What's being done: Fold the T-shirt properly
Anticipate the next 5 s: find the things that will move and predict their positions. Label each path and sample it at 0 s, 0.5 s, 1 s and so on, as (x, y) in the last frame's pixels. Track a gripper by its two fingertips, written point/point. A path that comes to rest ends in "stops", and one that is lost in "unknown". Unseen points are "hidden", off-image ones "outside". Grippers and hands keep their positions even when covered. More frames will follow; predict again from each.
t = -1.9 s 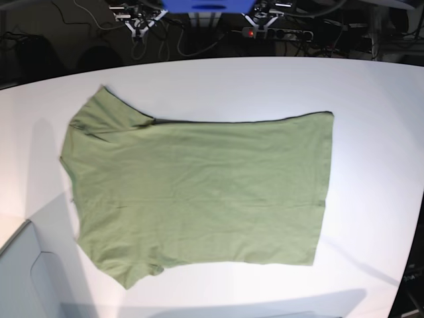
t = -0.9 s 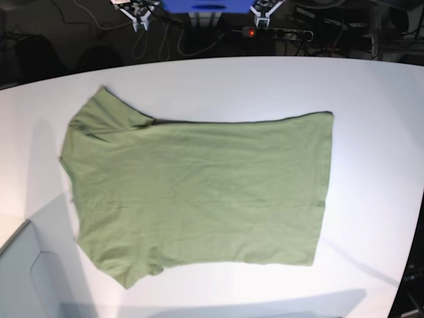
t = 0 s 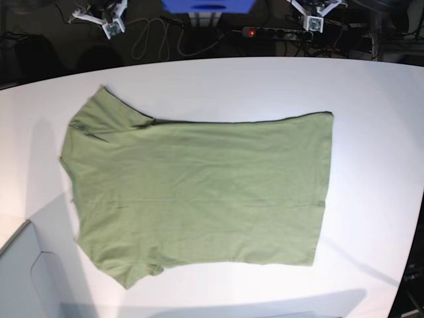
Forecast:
robot's left gripper: (310, 19)/(310, 19) (352, 57)/(332, 59) (374, 100)/(356, 108) (354, 108)/(336, 115) (346, 112)/(331, 118) (337, 113)/(336, 114) (337, 113)/(336, 113) (337, 113)/(336, 113) (337, 111)/(336, 112) stops
robot's right gripper: (116, 26)/(115, 26) (121, 53)/(95, 62) (126, 63)/(99, 72) (126, 63)/(99, 72) (127, 63)/(100, 72) (126, 65)/(99, 74) (120, 99)/(92, 107) (116, 97)/(91, 103) (109, 102)/(94, 106) (107, 105)/(93, 108) (101, 104)/(99, 104)

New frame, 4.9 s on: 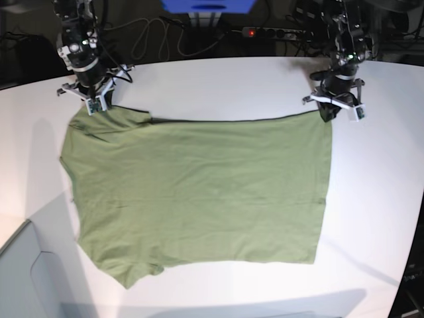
green T-shirt: (195, 189) (187, 172) (189, 164) (192, 159) (194, 164) (195, 173) (196, 179) stops
robot's left gripper: (338, 110)/(337, 110) (337, 103)/(336, 103) (336, 82)/(335, 82) (335, 72)/(334, 73) (338, 95)/(336, 95) (342, 125)/(341, 126) (342, 133)/(341, 134) (342, 143)/(341, 143) (343, 150)/(342, 150) (347, 147)/(337, 151) (351, 134)/(330, 142)
robot's right gripper: (101, 105)/(100, 105) (89, 90)/(88, 90) (86, 92)/(85, 92) (86, 92)/(85, 92) (82, 118)/(81, 118) (88, 142)/(87, 143) (86, 166)/(85, 167) (106, 179)/(105, 180) (105, 182)/(104, 182) (111, 179)/(98, 185) (98, 174)/(71, 182)

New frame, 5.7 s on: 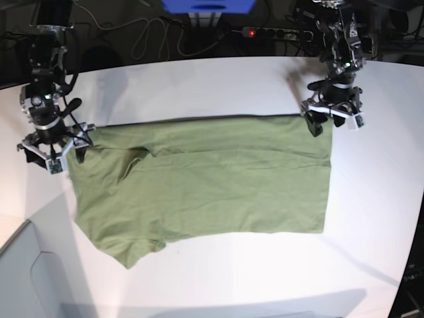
green T-shirt: (195, 179) (195, 179) (196, 179) (196, 178) (191, 169) (186, 155) (189, 138) (189, 127) stops
robot's left gripper: (346, 122)/(326, 130) (332, 122)/(331, 123) (331, 121)/(331, 121) (330, 116)/(329, 117) (330, 113)/(329, 114) (330, 106)/(329, 107) (332, 76)/(331, 76) (331, 65)/(330, 65) (335, 63)/(326, 67) (341, 67)/(328, 72) (342, 69)/(328, 74)
robot's right gripper: (73, 166)/(46, 171) (69, 154)/(44, 161) (70, 139)/(51, 144) (70, 138)/(52, 142) (68, 138)/(66, 139) (55, 116)/(53, 117) (57, 99)/(56, 100) (54, 89)/(53, 90) (58, 87)/(49, 92) (58, 99)/(36, 108) (93, 99)/(92, 100)

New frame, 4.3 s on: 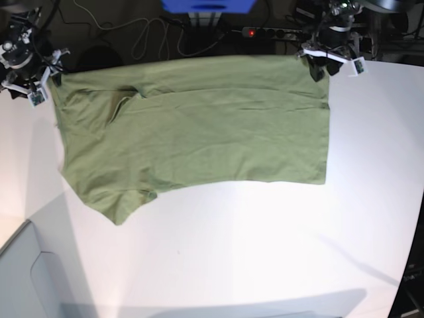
robot's left gripper: (341, 69)/(328, 74) (341, 69)/(328, 74) (342, 69)/(328, 74) (342, 70)/(329, 75) (342, 71)/(328, 76) (342, 75)/(329, 80) (343, 76)/(329, 81) (381, 129)/(362, 139) (365, 165)/(347, 175) (345, 181)/(328, 188) (343, 176)/(326, 184)
robot's right gripper: (53, 89)/(33, 98) (83, 97)/(77, 100) (112, 99)/(112, 99) (119, 113)/(119, 113) (118, 109)/(117, 109) (133, 107)/(133, 107) (130, 124)/(129, 124) (99, 162)/(96, 164) (87, 144)/(68, 155) (87, 138)/(68, 149) (86, 146)/(67, 157)

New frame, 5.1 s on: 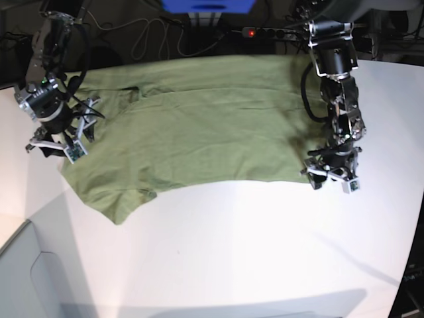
green T-shirt: (189, 127) (189, 127) (189, 127) (189, 128) (189, 128) (189, 127) (190, 123) (190, 118) (189, 109) stops
robot's left gripper: (342, 177)/(326, 184) (334, 179)/(333, 179) (337, 181)/(336, 181) (338, 186)/(338, 186) (337, 179)/(337, 179) (337, 179)/(337, 179) (336, 179)/(335, 180) (335, 162)/(334, 163) (337, 153)/(336, 154) (336, 157)/(336, 157) (335, 145)/(334, 145)
robot's right gripper: (86, 146)/(66, 157) (82, 173)/(62, 183) (97, 216)/(80, 222) (111, 227)/(94, 230) (119, 216)/(102, 219) (107, 221)/(106, 221) (85, 209)/(84, 209) (80, 182)/(79, 182) (81, 160)/(80, 160) (80, 148)/(79, 148) (79, 142)/(78, 142)

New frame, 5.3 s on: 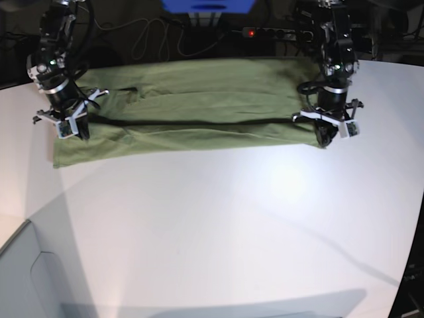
robot's left gripper: (335, 144)/(334, 144) (340, 136)/(329, 138) (343, 153)/(332, 156) (343, 149)/(332, 152) (342, 147)/(331, 150) (336, 148)/(335, 148) (339, 147)/(339, 147) (336, 123)/(336, 123) (335, 115)/(335, 115) (334, 107)/(334, 107) (334, 107)/(334, 107)
robot's right gripper: (80, 141)/(79, 141) (80, 141)/(79, 141) (83, 141)/(82, 141) (83, 141)/(82, 141) (83, 141)/(82, 141) (83, 141)/(82, 141) (83, 141)/(82, 142) (83, 141)/(82, 142) (83, 141)/(82, 142) (85, 134)/(84, 134) (87, 128)/(60, 138)

